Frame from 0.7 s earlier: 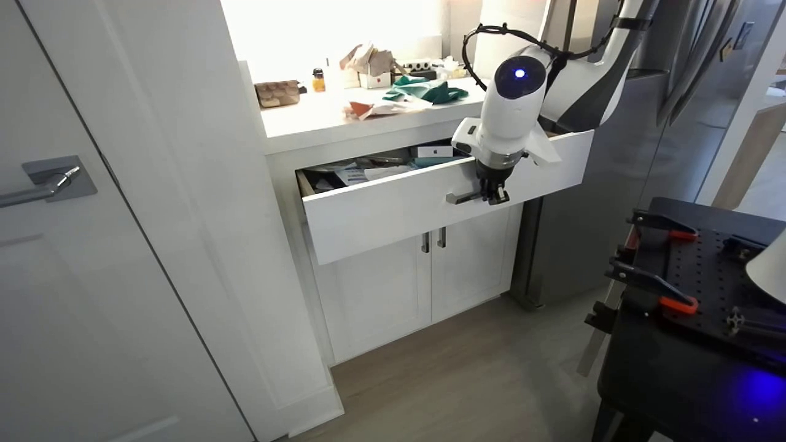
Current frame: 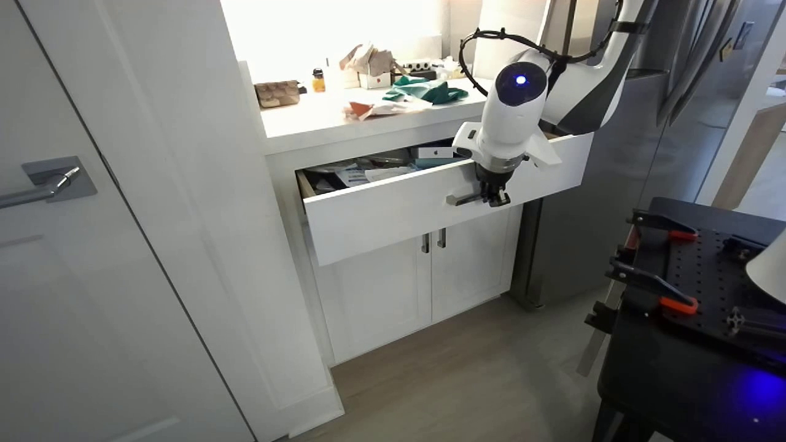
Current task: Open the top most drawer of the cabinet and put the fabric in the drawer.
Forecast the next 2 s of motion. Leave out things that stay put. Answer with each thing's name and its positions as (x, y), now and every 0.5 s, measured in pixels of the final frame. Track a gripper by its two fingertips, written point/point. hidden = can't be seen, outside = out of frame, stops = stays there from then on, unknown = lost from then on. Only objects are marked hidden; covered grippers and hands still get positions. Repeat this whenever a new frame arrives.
white drawer: (435, 179) (439, 184) (453, 196) (457, 200) (452, 195)
gripper: (484, 197)/(486, 202) (489, 201)/(492, 206) (510, 213)/(513, 219) (516, 216)/(524, 232) (511, 212)/(523, 230)

